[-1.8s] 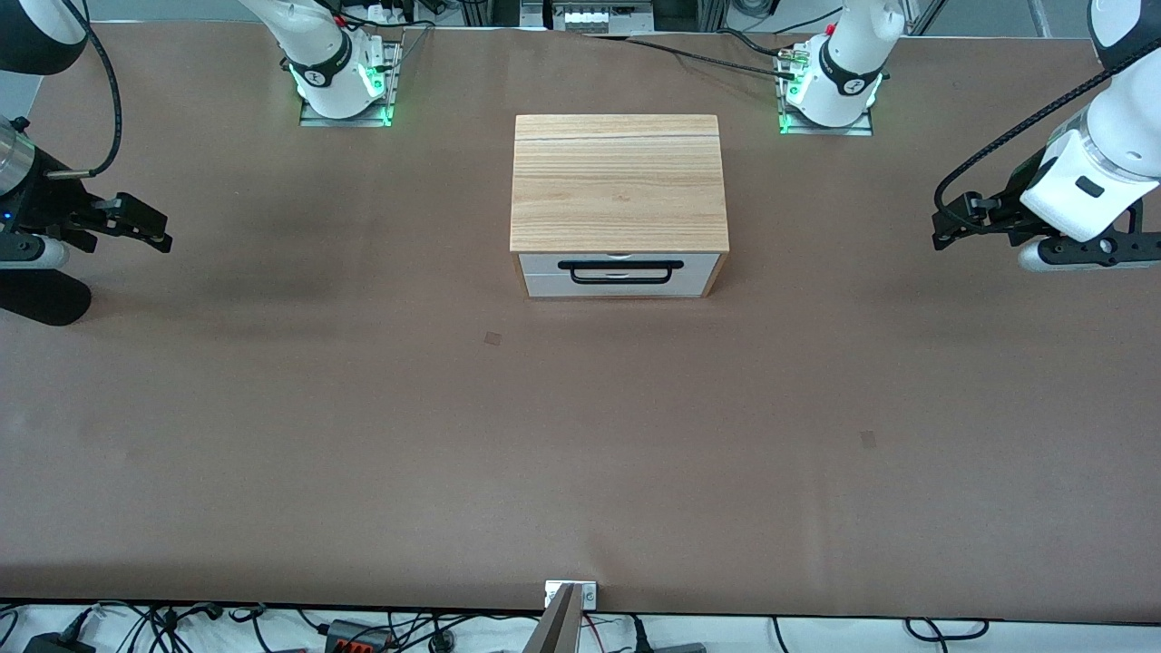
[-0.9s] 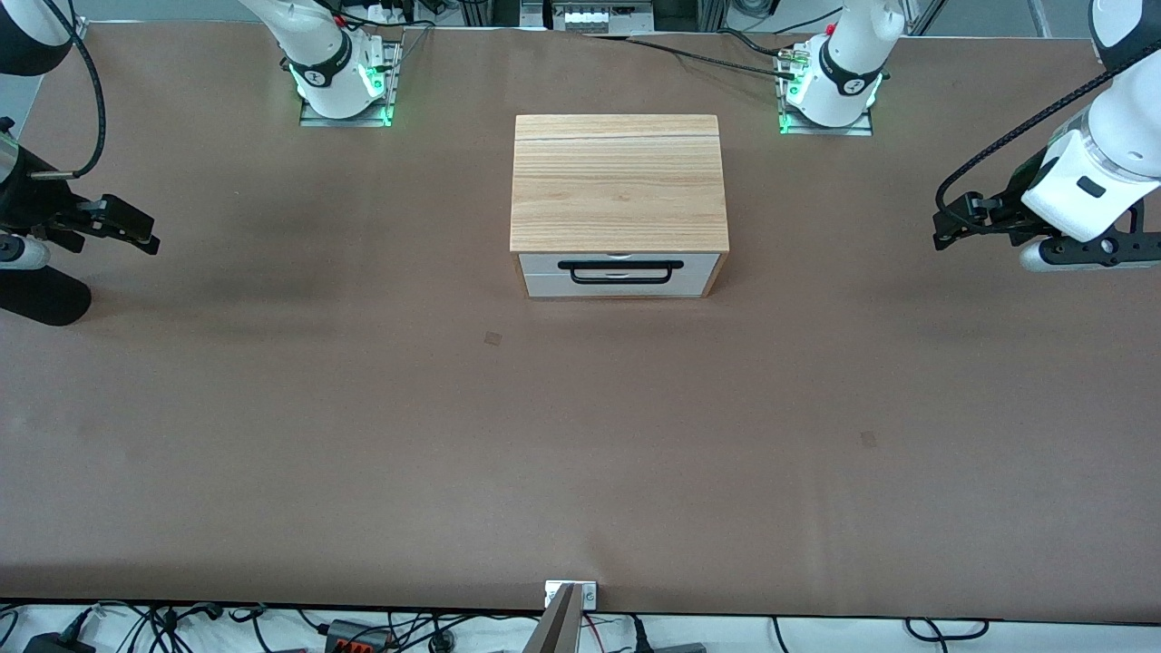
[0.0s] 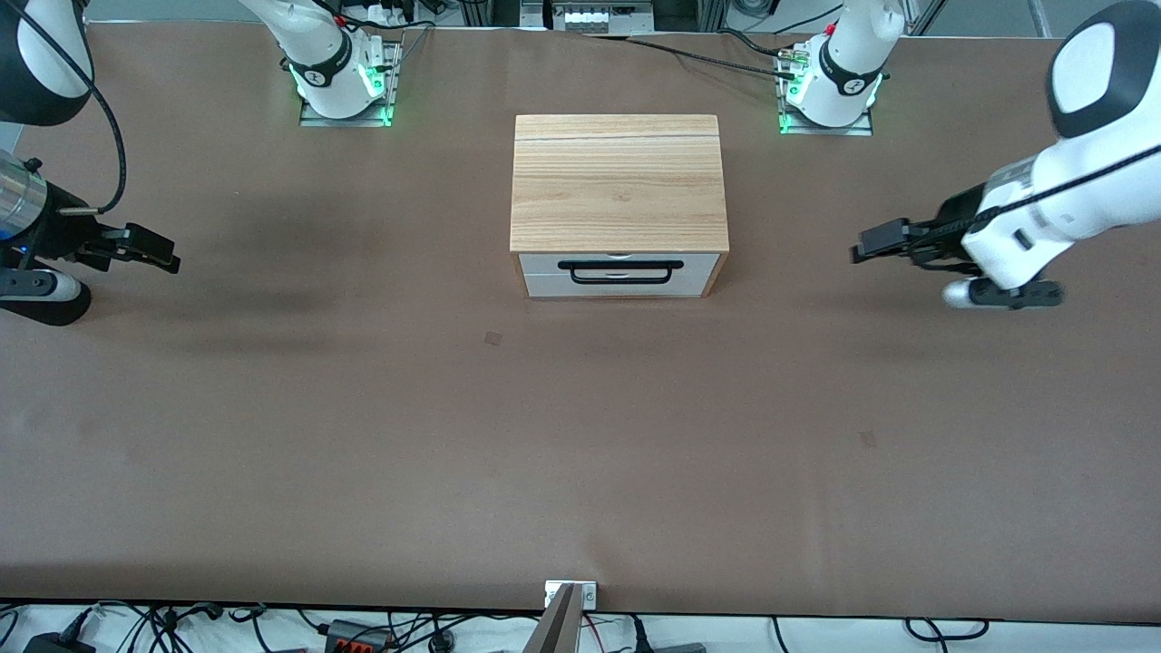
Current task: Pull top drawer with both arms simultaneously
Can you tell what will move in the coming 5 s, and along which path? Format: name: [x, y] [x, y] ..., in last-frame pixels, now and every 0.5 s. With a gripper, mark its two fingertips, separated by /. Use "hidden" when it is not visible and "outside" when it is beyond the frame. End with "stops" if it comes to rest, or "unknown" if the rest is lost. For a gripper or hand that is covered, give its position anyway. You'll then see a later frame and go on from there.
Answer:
robot's left gripper: [856, 256]/[911, 258] [744, 267]/[784, 276] [699, 267]/[711, 285] [682, 269]/[682, 290] [671, 267]/[670, 290] [664, 271]/[663, 283] stops
robot's right gripper: [110, 265]/[174, 267] [226, 284]/[280, 278] [383, 304]/[423, 297] [469, 309]/[494, 298] [530, 313]/[541, 299] [560, 293]/[563, 274] [590, 279]/[592, 261] [592, 279]/[594, 265] [598, 276]/[598, 272] stops

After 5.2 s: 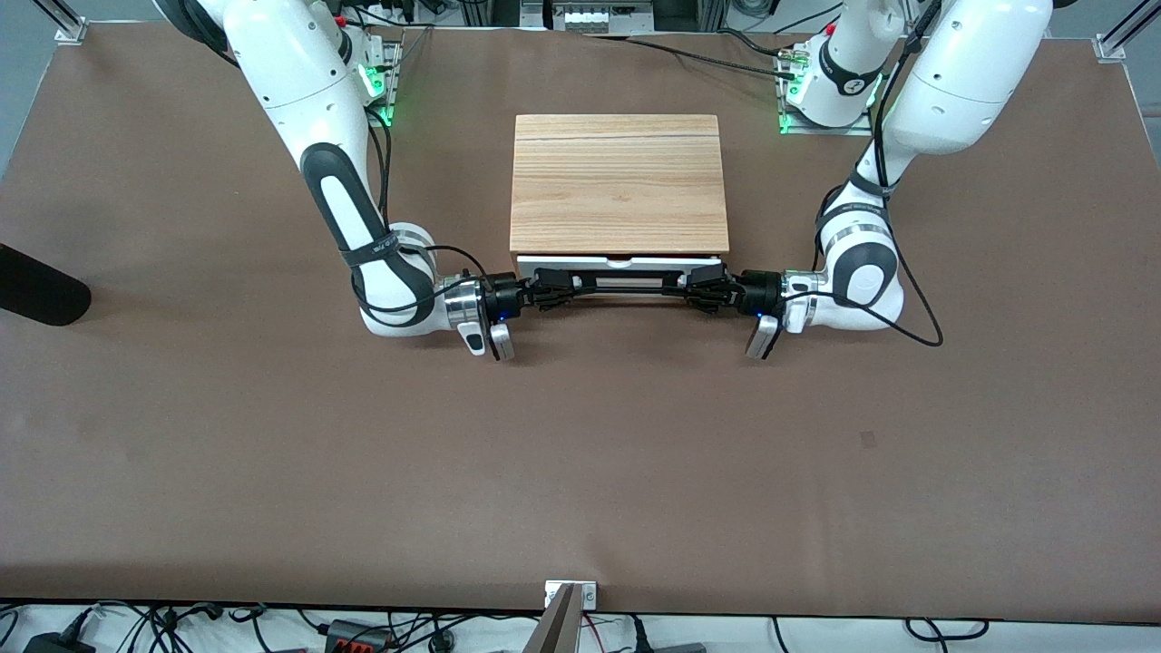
wooden top drawer with white front and black handle: [619, 218] [617, 238] [618, 252] [619, 265] stops
robot's left gripper: [661, 284]/[661, 289] [660, 308]/[659, 312] [662, 324]/[661, 329] [665, 333]/[664, 338] [681, 334]/[678, 356] [684, 333]/[680, 358] [720, 345]/[719, 375] [780, 326]/[785, 354] [847, 286]/[872, 314] [894, 226]/[949, 249] [913, 244]/[989, 253]
robot's right gripper: [597, 284]/[598, 280] [595, 307]/[596, 303] [596, 324]/[597, 320] [598, 335]/[599, 331] [594, 344]/[595, 339] [584, 353]/[586, 338] [585, 355]/[586, 339] [555, 356]/[568, 340] [462, 348]/[496, 334] [314, 331]/[355, 322] [211, 321]/[266, 317]

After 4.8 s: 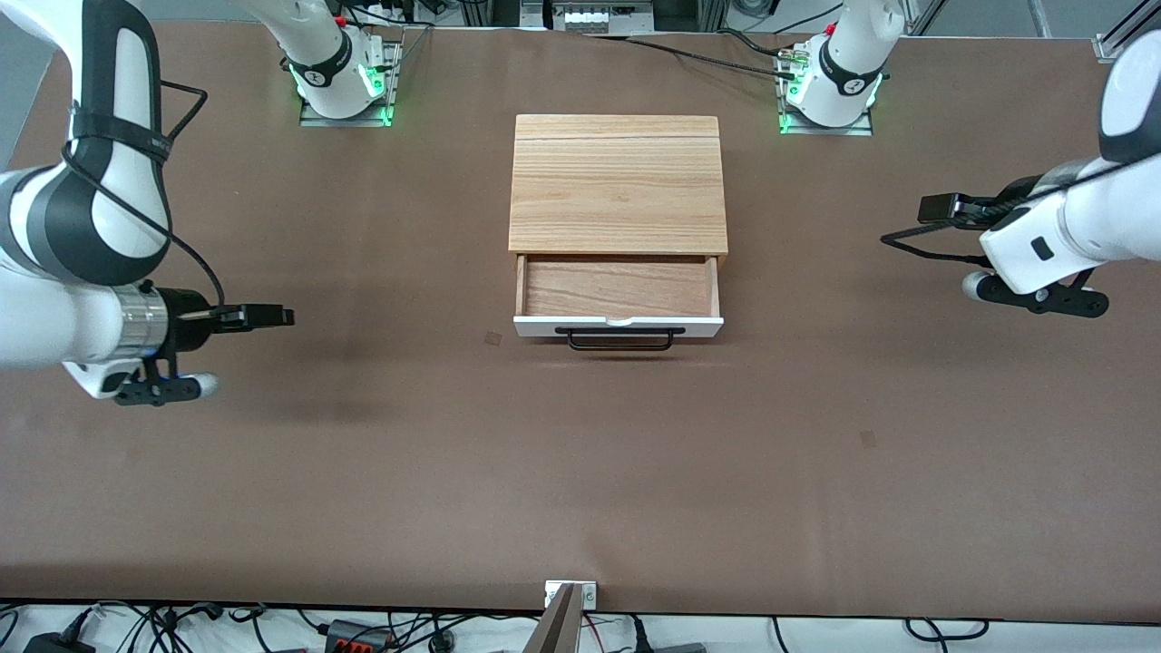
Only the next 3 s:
robot's left gripper: [924, 216]/[993, 227] [925, 271]/[999, 274] [936, 258]/[1006, 257] [939, 231]/[1008, 229] [934, 226]/[1003, 225] stops
robot's right gripper: [244, 324]/[293, 318] [181, 329]/[240, 327] [90, 326]/[162, 328] [47, 293]/[118, 298] [77, 256]/[145, 260] [81, 238]/[148, 242] [82, 242]/[150, 245]

